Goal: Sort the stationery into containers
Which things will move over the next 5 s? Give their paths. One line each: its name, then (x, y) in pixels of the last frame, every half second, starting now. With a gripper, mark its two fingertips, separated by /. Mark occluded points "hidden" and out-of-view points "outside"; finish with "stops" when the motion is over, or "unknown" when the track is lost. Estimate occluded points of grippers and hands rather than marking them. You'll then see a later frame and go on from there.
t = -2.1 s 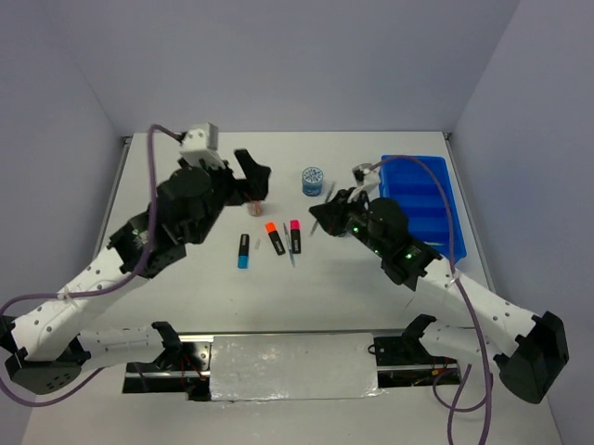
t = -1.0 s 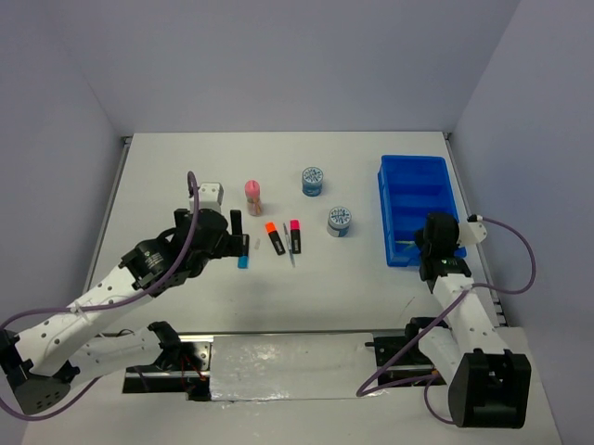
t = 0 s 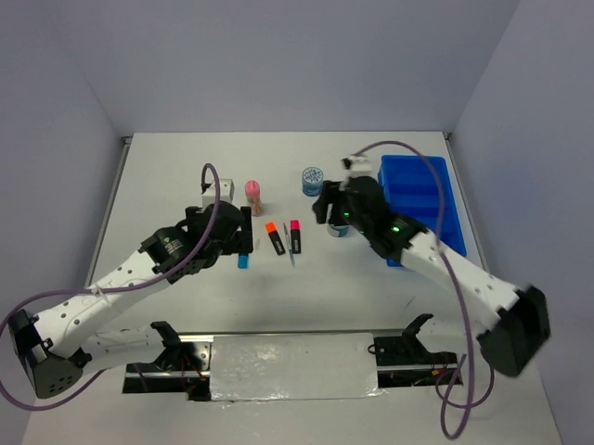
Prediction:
blue pen: (289, 245) (289, 245) (289, 245) (290, 245) (323, 245) (340, 249) (340, 253) (333, 256) (305, 279) (284, 278) (280, 272)
clear pen cap: (258, 244) (258, 244) (258, 244) hidden hidden hidden hidden hidden hidden (269, 227) (269, 227)
robot's left gripper: (213, 235)/(247, 235) (202, 238)/(237, 242) (204, 241)/(238, 246) (222, 243)/(255, 247) (250, 249)/(270, 252) (252, 238)/(262, 240) (251, 242)/(262, 244) (260, 240)/(261, 241) (262, 228)/(264, 227) (268, 224)/(269, 224) (267, 223)/(267, 223)
robot's right gripper: (314, 206)/(335, 205) (280, 230)/(292, 226) (281, 237)/(290, 235) (288, 240)/(288, 240) (317, 215)/(317, 215) (343, 238)/(343, 238) (339, 241)/(339, 241) (332, 247)/(332, 247) (304, 270)/(304, 270) (278, 271)/(278, 271) (278, 264)/(278, 264)

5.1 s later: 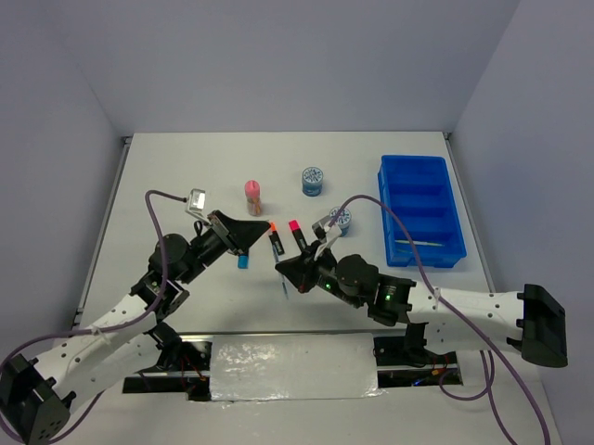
blue pen: (279, 272) (279, 268) (279, 266) (279, 264) (278, 256) (275, 249) (275, 249) (275, 249) (275, 249) (271, 240) (267, 230)
robot's left gripper: (267, 223)/(268, 223) (270, 224)/(270, 224) (269, 225)/(270, 225) (269, 225)/(270, 225) (272, 225)/(273, 225) (275, 227)/(277, 228) (279, 230)/(281, 232) (269, 220)/(281, 236) (269, 214)/(275, 219) (270, 213)/(272, 215) (265, 204)/(267, 205)
robot's right gripper: (277, 264)/(277, 264) (276, 259)/(276, 259) (277, 258)/(277, 258) (277, 256)/(277, 256) (277, 246)/(277, 246) (271, 237)/(271, 237) (263, 245)/(266, 242) (260, 248)/(262, 246) (260, 248)/(262, 247) (260, 239)/(262, 237) (253, 232)/(255, 231)

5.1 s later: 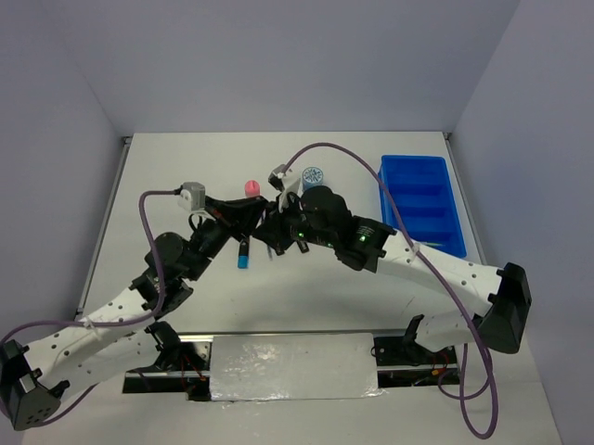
blue pen: (266, 229) (326, 222) (421, 221) (429, 234) (420, 242) (420, 242) hidden (420, 242) hidden (420, 242) (420, 242)
clear pen cap: hidden (319, 207) (402, 226) (412, 238) (402, 242) (402, 242) hidden hidden hidden (402, 242) (402, 242)
pink highlighter: (299, 236) (299, 236) (299, 236) (299, 236) (299, 236) (299, 236) (299, 236) (297, 236) (350, 214) (412, 198) (415, 215)
robot's left gripper: (266, 201)/(269, 202) (235, 183)/(268, 179) (203, 224)/(238, 223) (189, 242)/(223, 243) (182, 244)/(217, 243) (171, 239)/(205, 230) (175, 237)/(209, 233) (176, 237)/(210, 233) stops
robot's right gripper: (253, 230)/(255, 229) (290, 232)/(292, 231) (423, 211)/(424, 213) (436, 223)/(438, 227) (427, 214)/(437, 232) (322, 193)/(350, 192) (291, 236)/(313, 227) (293, 233)/(297, 232) (327, 175)/(334, 175) (434, 200)/(437, 208) (438, 209)/(439, 217)

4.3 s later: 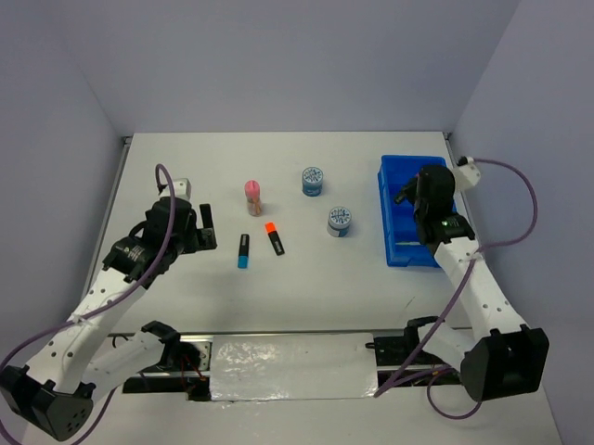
pink highlighter: (410, 190) (413, 207) (416, 224) stops
orange highlighter: (275, 238) (275, 238) (275, 238) (275, 238) (275, 238) (322, 217) (373, 194) (415, 195) (418, 219) (419, 228) (420, 228)
robot's left gripper: (177, 237)/(211, 233) (180, 236)/(214, 233) (180, 236)/(214, 233) (168, 238)/(202, 232) (159, 239)/(194, 231) (162, 238)/(197, 230) (164, 238)/(198, 230) (164, 237)/(199, 229) (165, 236)/(199, 230) (147, 240)/(182, 228) (137, 241)/(171, 227)
robot's right gripper: (412, 180)/(418, 186) (440, 211)/(441, 218) (433, 200)/(438, 222) (328, 163)/(357, 171) (262, 247)/(288, 234) (272, 237)/(280, 234) (307, 220)/(315, 219) (426, 202)/(429, 210) (428, 201)/(433, 226) (321, 175)/(349, 187) (228, 246)/(257, 240)

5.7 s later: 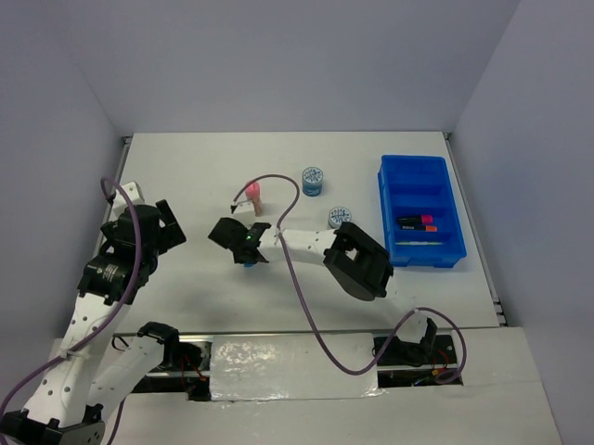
blue highlighter: (246, 250) (327, 191) hidden (417, 218) hidden hidden hidden hidden hidden hidden (414, 223)
grey-blue jar with patterned lid: (339, 222) (339, 222) (339, 222) (339, 222) (339, 222) (339, 222) (341, 224) (343, 224) (343, 223) (354, 212) (411, 189)
robot's left gripper: (139, 241)/(173, 226) (140, 240)/(174, 226) (145, 237)/(179, 224) (146, 236)/(180, 224) (146, 236)/(180, 224) (148, 236)/(182, 224) stops
robot's right gripper: (244, 254)/(252, 253) (307, 209)/(315, 209) (428, 196)/(432, 204) (423, 202)/(429, 218) (363, 179)/(388, 194) (321, 216)/(349, 212) (324, 216)/(353, 212) (331, 213)/(361, 210) (331, 222)/(354, 219) (343, 199)/(365, 201) (412, 180)/(431, 193)

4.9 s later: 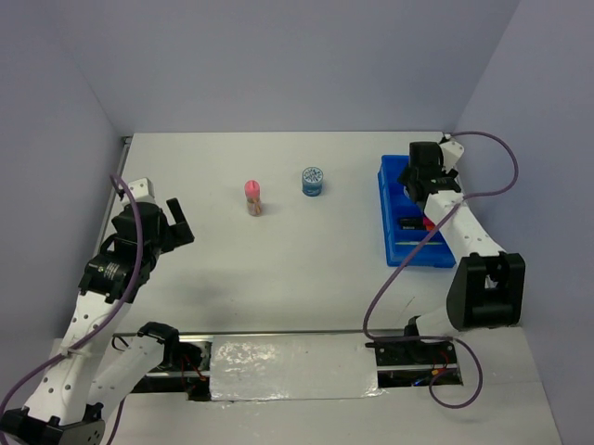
blue jar with patterned lid: (312, 182) (312, 182) (312, 182) (312, 182) (312, 182) (312, 182) (312, 182) (318, 180) (328, 177) hidden (435, 189)
robot's left gripper: (152, 235)/(186, 225) (152, 234)/(186, 224) (160, 233)/(194, 224) (167, 234)/(200, 227) stops
robot's right gripper: (410, 178)/(429, 191) (410, 182)/(429, 194) (406, 181)/(426, 193) (400, 182)/(420, 192) (401, 179)/(426, 192) (362, 156)/(391, 163) (297, 162)/(324, 158) (297, 183)/(322, 177) (305, 183)/(324, 179) (429, 158)/(448, 170) (433, 177)/(450, 191)

